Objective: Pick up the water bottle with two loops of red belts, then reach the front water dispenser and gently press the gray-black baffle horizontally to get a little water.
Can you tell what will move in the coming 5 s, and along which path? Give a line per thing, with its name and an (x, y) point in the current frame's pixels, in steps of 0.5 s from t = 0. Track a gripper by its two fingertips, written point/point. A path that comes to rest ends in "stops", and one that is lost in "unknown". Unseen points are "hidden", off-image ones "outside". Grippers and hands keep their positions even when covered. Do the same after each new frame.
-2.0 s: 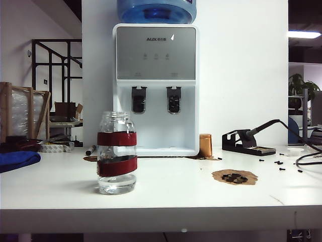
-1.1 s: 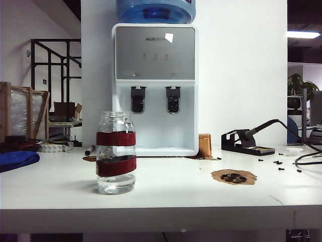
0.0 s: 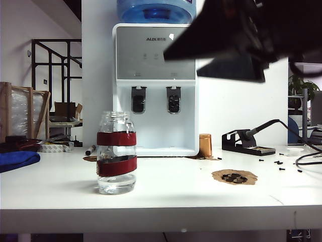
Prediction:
clear bottle with two red bands: (117, 153) (117, 153) (117, 153) (117, 153) (117, 153) (117, 153) (117, 152) (116, 150) (136, 142) (164, 127) (176, 114)
robot's right gripper: (165, 51)/(198, 70) (147, 139)/(181, 138) (133, 127)/(170, 133) (127, 118)/(162, 121) (115, 131)/(151, 134) (102, 143)/(138, 143) (99, 145)/(134, 145) (98, 141)/(122, 142) (112, 142)/(137, 140) (152, 112)/(178, 110) (162, 108)/(185, 107)

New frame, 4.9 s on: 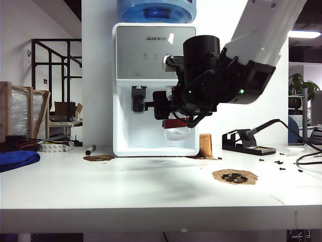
clear bottle with two red bands: (176, 113) (177, 115) (177, 114) (176, 116) (178, 115) (175, 113) (175, 112) (175, 112) (175, 113) (176, 114) (158, 113)
robot's right gripper: (162, 109)/(186, 108) (164, 111)/(186, 108) (165, 110)/(185, 107) (165, 114)/(185, 110) (168, 113)/(187, 109) (164, 109)/(183, 105) (165, 109)/(183, 105) (165, 109)/(184, 106) (166, 117)/(184, 114) (168, 108)/(188, 106) (151, 104)/(170, 106)

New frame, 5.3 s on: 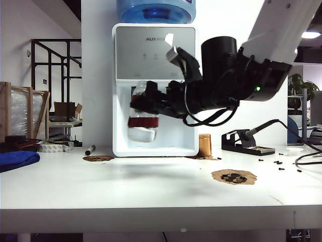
clear bottle with two red bands: (144, 111) (141, 125) (143, 137) (140, 141) (139, 143) stops
robot's right gripper: (133, 104)/(151, 108) (126, 116)/(147, 116) (129, 130)/(150, 131) (126, 135)/(148, 135) (124, 137)/(146, 136) (121, 139)/(146, 139) (123, 133)/(149, 133) (133, 137)/(159, 137) (142, 117)/(169, 119) (167, 90)/(195, 93) (228, 96)/(230, 96)

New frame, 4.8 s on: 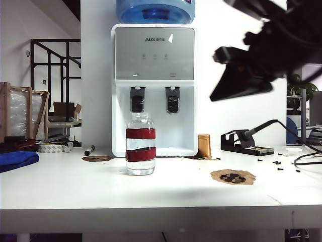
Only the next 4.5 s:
robot's right gripper: (211, 99)/(212, 99) (265, 71)/(267, 72) (310, 79)/(313, 80) outside outside outside stops

